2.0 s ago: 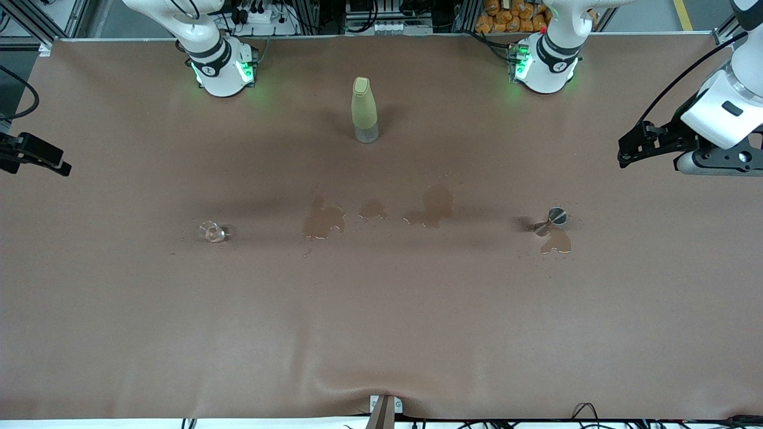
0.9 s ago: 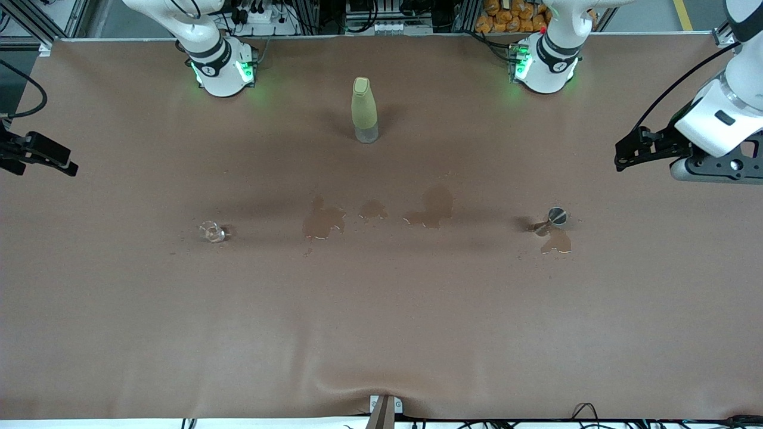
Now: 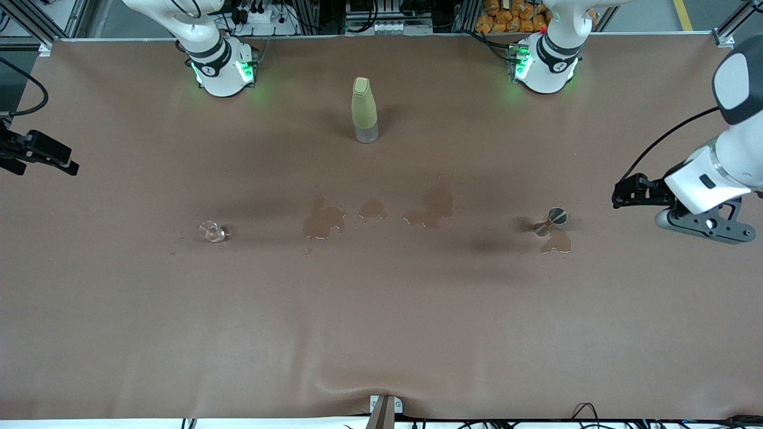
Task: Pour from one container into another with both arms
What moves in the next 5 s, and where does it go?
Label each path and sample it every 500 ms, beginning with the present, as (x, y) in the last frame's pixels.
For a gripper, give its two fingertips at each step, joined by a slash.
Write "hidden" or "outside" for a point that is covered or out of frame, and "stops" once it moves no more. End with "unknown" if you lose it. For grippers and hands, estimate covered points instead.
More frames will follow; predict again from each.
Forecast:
robot's left gripper: (616, 206)/(660, 216) (607, 206)/(641, 229) (607, 209)/(630, 237) (603, 209)/(616, 242) (594, 207)/(598, 241) (576, 210)/(576, 245) (583, 209)/(583, 243) (574, 208)/(573, 240) (565, 208)/(564, 240) (557, 209)/(556, 241) (548, 211)/(547, 239)
robot's right gripper: (26, 171)/(75, 171) (25, 167)/(75, 160) outside/(46, 142) outside/(24, 132) outside/(0, 123) outside/(15, 141) (58, 201)/(78, 167) (116, 219)/(132, 187) (153, 234)/(167, 205) (176, 238)/(191, 211) (187, 243)/(201, 216)

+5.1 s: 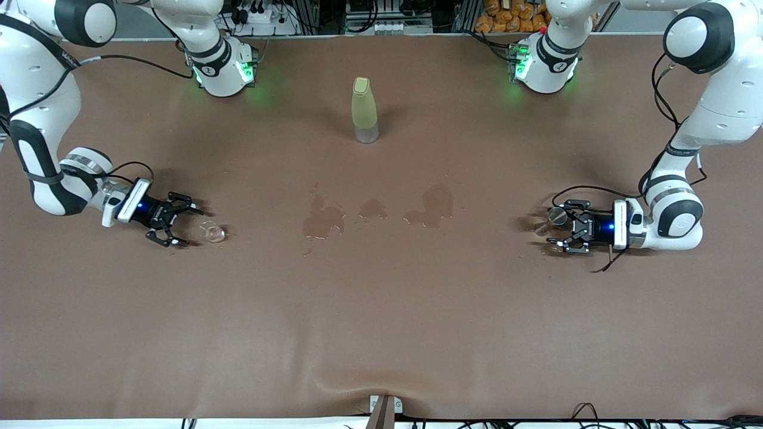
small clear glass cup: (213, 232) (213, 232) (213, 232) (213, 232) (213, 233) (210, 236) (206, 236) (197, 219) (182, 195) (185, 179) (228, 179)
metal jigger: (551, 222) (551, 222) (551, 222) (551, 222) (548, 224) (537, 228) (497, 241) (447, 238) (403, 231) (379, 223) (353, 208)
robot's left gripper: (548, 211)/(547, 239) (548, 213)/(548, 239) (547, 213)/(546, 235) (545, 218)/(545, 230) (546, 221)/(546, 228) (535, 226)/(535, 233) (493, 240)/(493, 248) (439, 245)/(440, 253) (400, 232)/(400, 240) (375, 225)/(375, 233) (350, 206)/(350, 214)
robot's right gripper: (189, 243)/(203, 215) (197, 247)/(211, 219) (208, 251)/(222, 224) (213, 253)/(227, 226) (221, 253)/(232, 231) (227, 248)/(230, 243) (226, 249)/(229, 243) (219, 233)/(221, 227) (211, 201)/(212, 194) (214, 183)/(214, 175) (259, 184)/(259, 176)

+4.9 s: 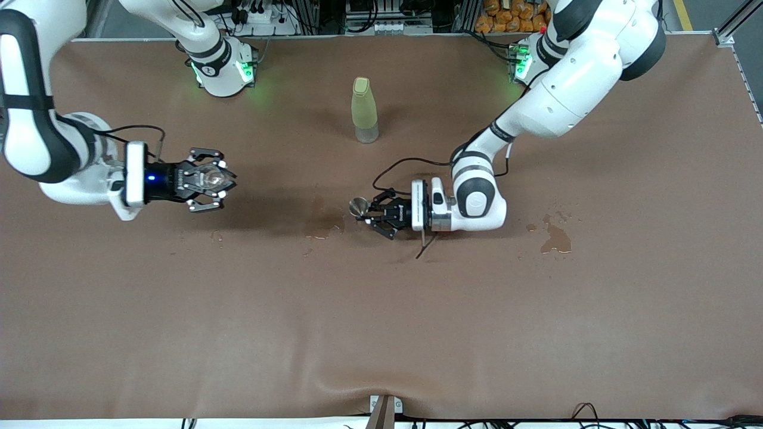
small clear glass cup: (215, 179) (260, 179) (297, 177) (329, 175) (333, 175) (337, 174) stops
metal jigger: (359, 211) (341, 203) (337, 204) (336, 207) (337, 208) (337, 208) (337, 209) (338, 209) (340, 208) stops
robot's left gripper: (356, 211)/(355, 218) (339, 203)/(338, 210) (335, 205)/(335, 212) (335, 209)/(335, 216) (335, 210)/(335, 217) (336, 211)/(336, 218) (336, 211)/(336, 218) (336, 212)/(337, 219) (338, 211)/(338, 218) (341, 210)/(341, 217) (344, 209)/(344, 216)
robot's right gripper: (244, 183)/(244, 175) (284, 184)/(284, 177) (324, 182)/(324, 175) (358, 182)/(359, 174) (363, 181)/(364, 174) (361, 180)/(362, 173) (362, 179)/(363, 172) (366, 176)/(366, 169) stops

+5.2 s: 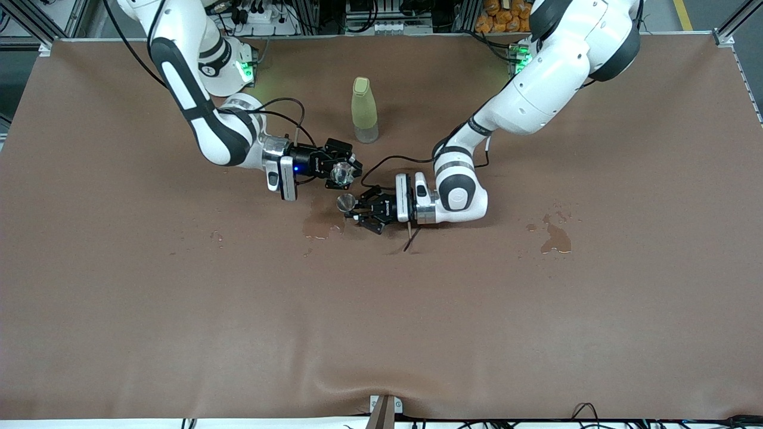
small clear glass cup: (342, 174) (343, 173) (345, 172) (346, 172) (345, 172) (345, 174) (345, 177) (345, 178) (344, 178) (330, 179) (280, 189)
metal jigger: (347, 206) (346, 205) (345, 204) (346, 204) (347, 203) (347, 201) (347, 200) (349, 201) (349, 203) (355, 209) (388, 240)
robot's left gripper: (344, 209)/(344, 215) (342, 207)/(342, 214) (342, 206)/(342, 213) (343, 207)/(343, 214) (344, 207)/(344, 214) (344, 204)/(344, 211) (344, 203)/(344, 209) (345, 203)/(344, 210) (346, 205)/(346, 212) (350, 210)/(350, 217) (382, 242)/(383, 250)
robot's right gripper: (369, 173)/(369, 168) (370, 172)/(371, 167) (373, 169)/(373, 164) (374, 167)/(374, 163) (374, 167)/(374, 163) (373, 170)/(373, 167) (372, 172)/(372, 169) (372, 174)/(371, 172) (372, 175)/(371, 173) (362, 176)/(362, 170) (309, 194)/(310, 187)

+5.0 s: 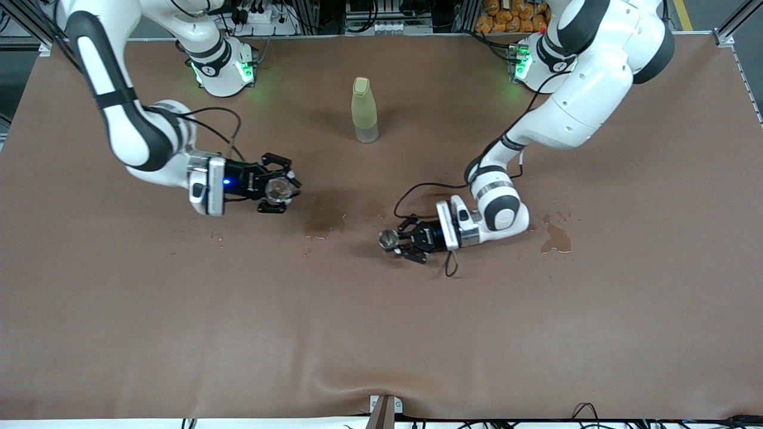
small clear glass cup: (279, 189) (205, 186) (175, 193) (178, 205) (189, 214) (193, 223) (198, 228) (199, 231) stops
metal jigger: (389, 241) (451, 254) (506, 248) (550, 235) (556, 230) stops
robot's left gripper: (382, 243)/(384, 250) (445, 257)/(447, 264) (503, 247)/(503, 254) (543, 235)/(544, 243) (548, 230)/(550, 237) (549, 228)/(550, 235) (550, 228)/(552, 235) (549, 228)/(551, 236) (554, 221)/(558, 245) (563, 218)/(568, 249) (589, 224)/(595, 257)
robot's right gripper: (307, 194)/(308, 187) (231, 192)/(232, 185) (202, 198)/(202, 192) (203, 211)/(204, 205) (212, 220)/(213, 214) (215, 228)/(216, 223) (220, 233)/(221, 228) (219, 239)/(220, 233) (217, 244)/(219, 231) (199, 253)/(205, 224) (169, 247)/(174, 216)

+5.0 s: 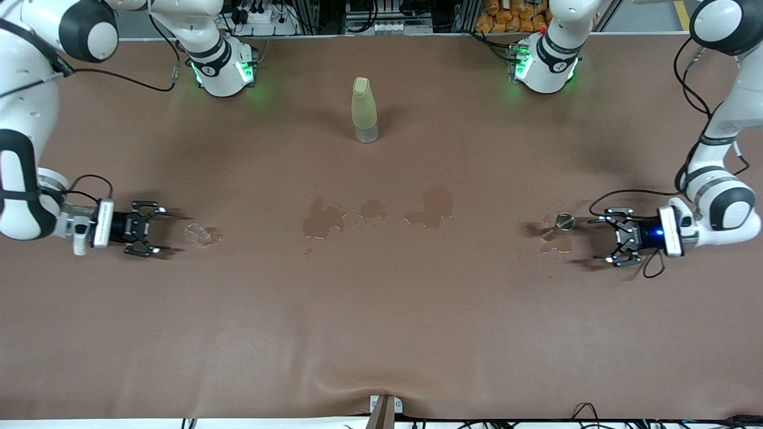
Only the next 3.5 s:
robot's left gripper: (590, 224)/(596, 257) (613, 227)/(618, 264) (611, 222)/(622, 260) (592, 234)/(619, 261) (593, 236)/(630, 246) (617, 224)/(659, 228) (627, 222)/(670, 225) (623, 204)/(669, 207)
robot's right gripper: (168, 247)/(173, 216) (128, 234)/(135, 201) (82, 205)/(95, 174) (39, 177)/(66, 154) (14, 153)/(56, 138) (12, 139)/(62, 130) (10, 145)/(62, 138) (9, 155)/(60, 152)

